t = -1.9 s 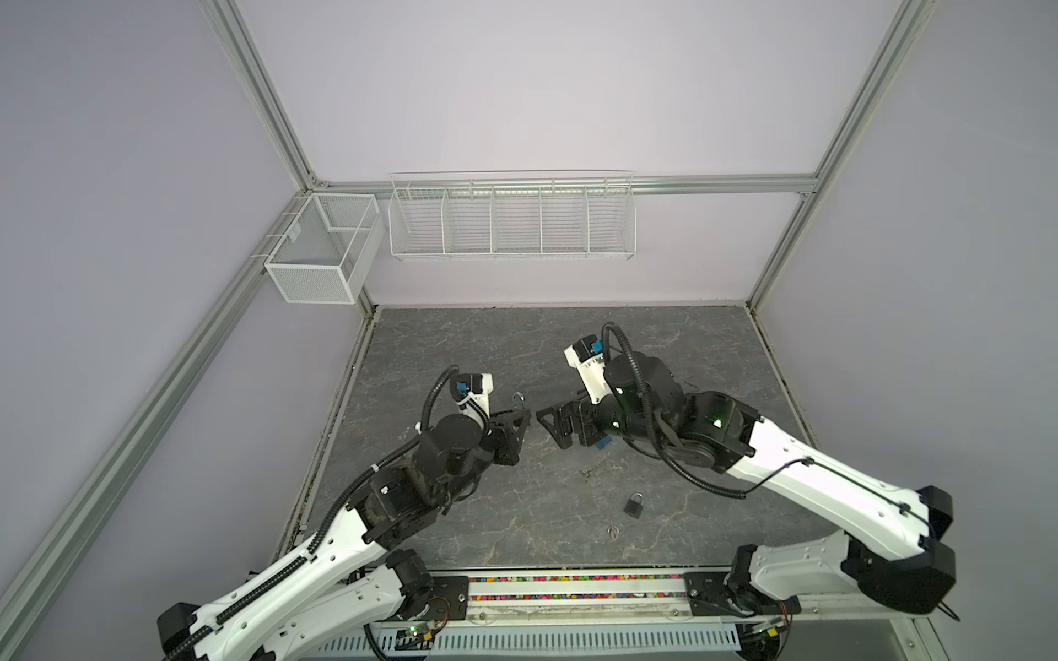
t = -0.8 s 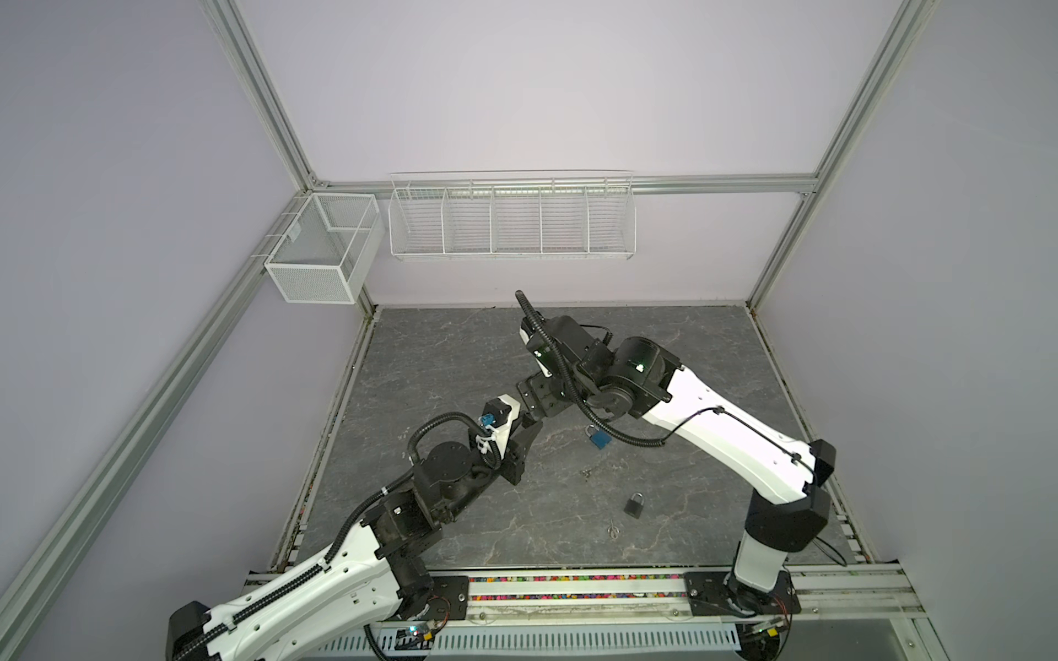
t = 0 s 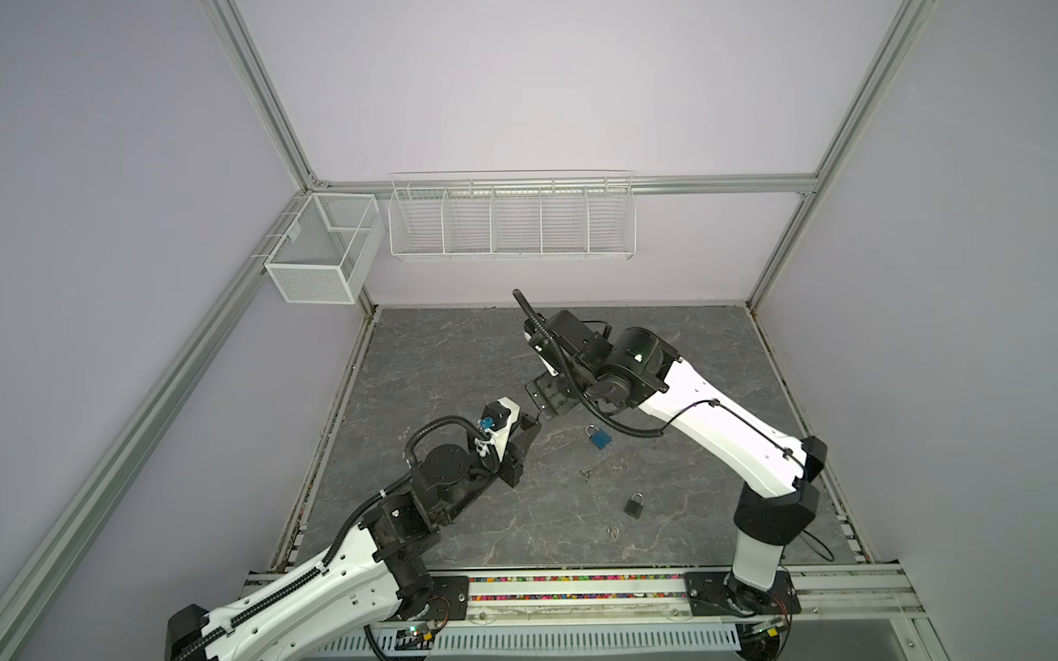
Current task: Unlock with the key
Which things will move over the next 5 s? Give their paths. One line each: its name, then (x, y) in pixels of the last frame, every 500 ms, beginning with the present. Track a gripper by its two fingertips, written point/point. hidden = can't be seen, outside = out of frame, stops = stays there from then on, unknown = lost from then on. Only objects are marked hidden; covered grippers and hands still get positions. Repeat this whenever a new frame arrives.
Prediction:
black padlock: (534, 418) (534, 418) (526, 413) (527, 416) hidden hidden hidden hidden (522, 440) stops
robot's left gripper: (525, 415)/(538, 424) (521, 414)/(534, 423) (511, 412)/(525, 417) (514, 422)/(527, 423) (523, 426)/(535, 424) (516, 442)/(527, 440) (515, 441)/(528, 439) (512, 432)/(535, 427) (503, 431)/(526, 423) (487, 434)/(509, 424) (478, 439)/(499, 428)
robot's right gripper: (538, 393)/(574, 366) (544, 402)/(579, 375) (591, 401)/(629, 380) (621, 432)/(659, 424) (616, 456)/(652, 452) (609, 464)/(644, 459) (604, 465)/(639, 459) (590, 461)/(628, 457) (575, 468)/(605, 456) (574, 479)/(588, 466) (577, 478)/(587, 467)

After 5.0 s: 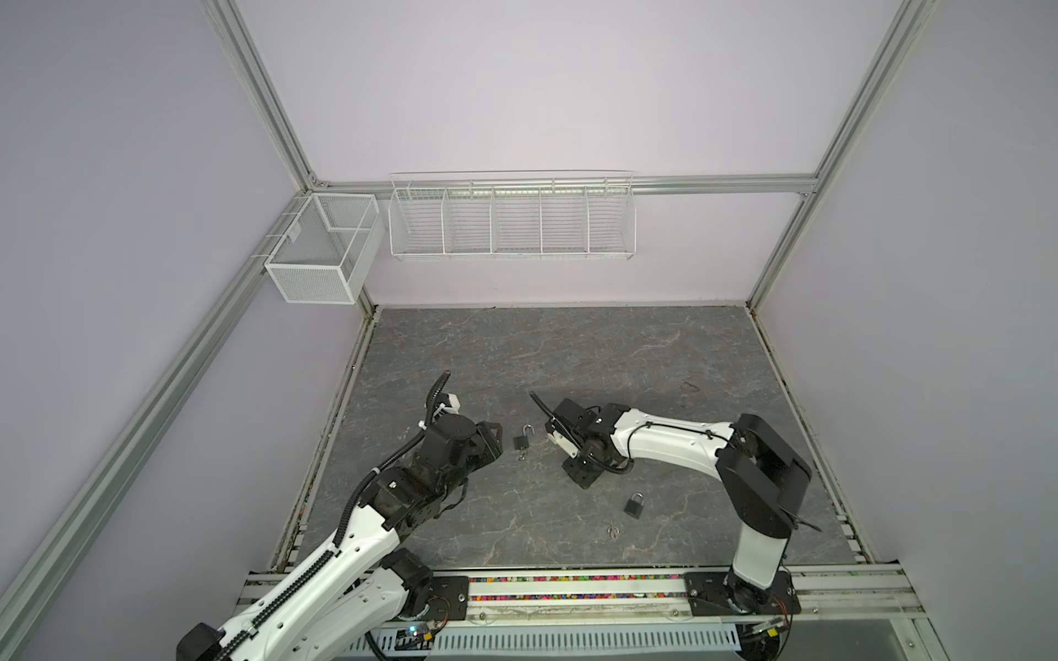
robot's left gripper: (478, 439)/(499, 428) (478, 441)/(499, 429) (480, 442)/(500, 431) (484, 440)/(504, 429) (505, 426)/(519, 411) (535, 412)/(542, 390) (547, 400)/(545, 371) (548, 392)/(540, 363) (539, 387)/(532, 370) (535, 380)/(533, 377) (533, 382)/(533, 380)
robot's right gripper: (577, 478)/(587, 467) (579, 478)/(587, 470) (581, 475)/(585, 471) (584, 468)/(585, 467) (581, 434)/(582, 433) (570, 410)/(571, 409) (550, 385)/(551, 384) (537, 376)/(538, 375) (537, 377)/(538, 376) (539, 380)/(540, 379) (543, 383)/(551, 378)

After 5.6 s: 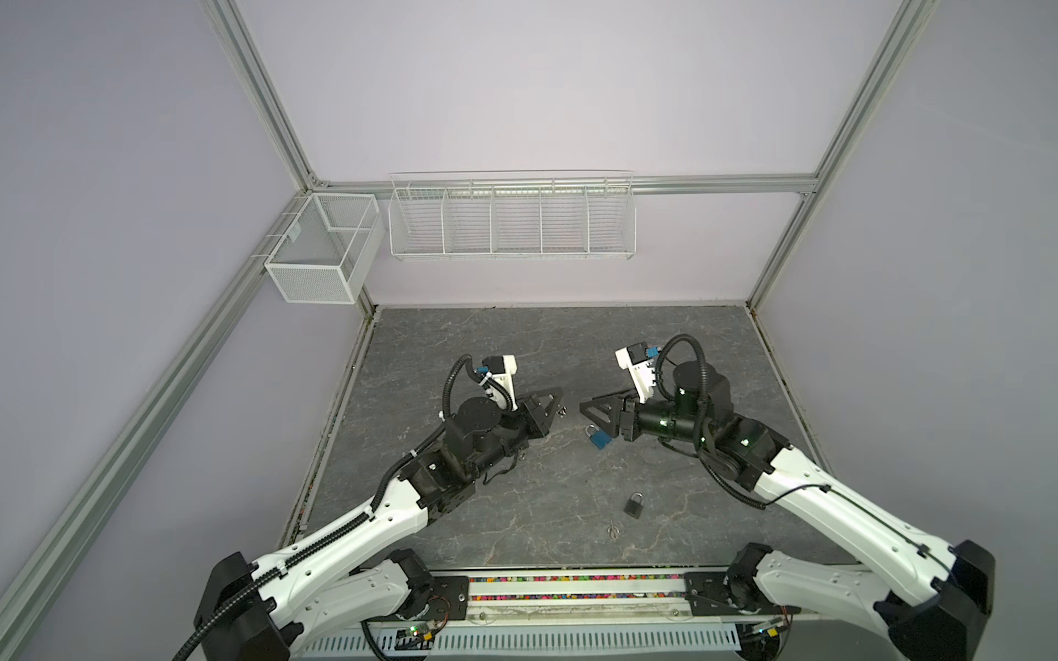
silver key: (562, 408) (582, 415) (585, 413) (584, 412) (583, 411) (582, 410) (596, 406) (632, 418) (641, 435) stops
robot's left gripper: (558, 391)/(560, 390) (582, 396)/(584, 397) (591, 394)/(593, 395) (592, 391)/(593, 392) (588, 392)/(590, 393) (586, 390)/(588, 391) (551, 388)/(569, 387) (562, 442)/(582, 431) (587, 465)/(608, 453) (593, 455)/(616, 443) (593, 449)/(616, 439)
robot's right gripper: (580, 407)/(592, 402) (587, 432)/(595, 426) (585, 417)/(587, 411) (583, 416)/(583, 412) (583, 414)/(583, 413) (582, 412)/(583, 411) (598, 409)/(598, 408) (635, 422)/(636, 422) (645, 440)/(646, 440) (653, 441)/(654, 441) (654, 441)/(655, 441)

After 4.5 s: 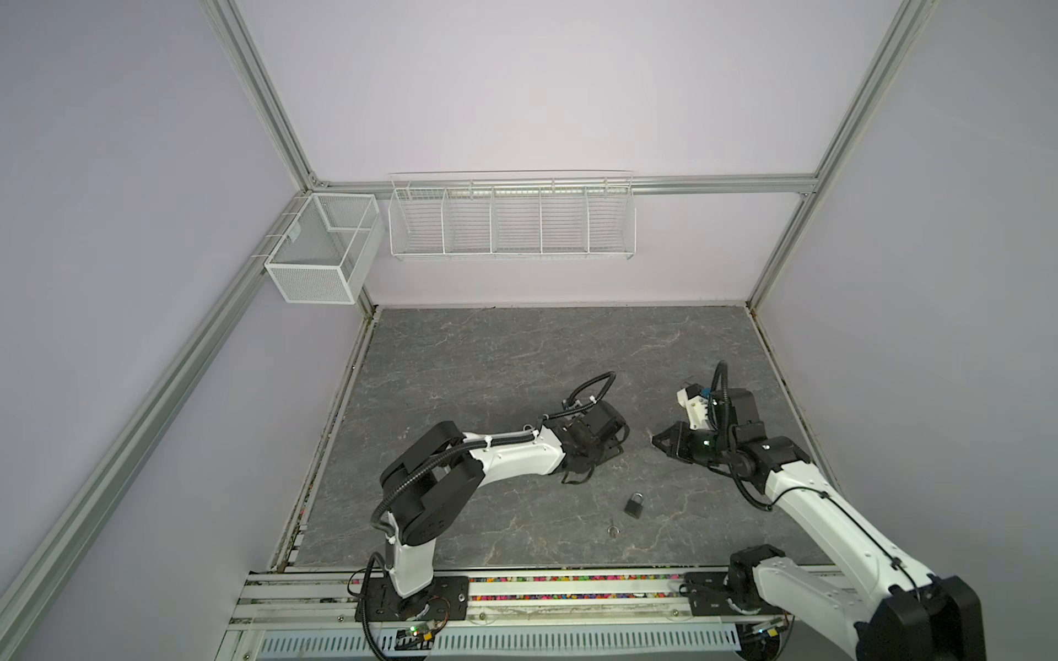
silver key: (650, 435) (650, 435) (650, 435) (650, 435) (650, 435) (651, 435) (647, 437) (633, 442) (607, 446) (587, 446) (575, 440)
robot's left gripper: (593, 455)/(616, 443) (593, 449)/(616, 439) (593, 439)/(615, 432) (590, 435)/(611, 433) (592, 435)/(611, 435) (594, 436)/(609, 436) (589, 437)/(604, 436) (572, 423)/(587, 418) (551, 423)/(565, 416) stops
robot's right gripper: (653, 441)/(654, 441) (654, 441)/(655, 441) (655, 442)/(655, 442) (655, 442)/(656, 443) (654, 442)/(655, 443) (654, 442)/(655, 442) (654, 445)/(655, 445) (638, 450)/(639, 450) (613, 457)/(614, 457) (587, 451)/(588, 451) (574, 445)/(575, 445)

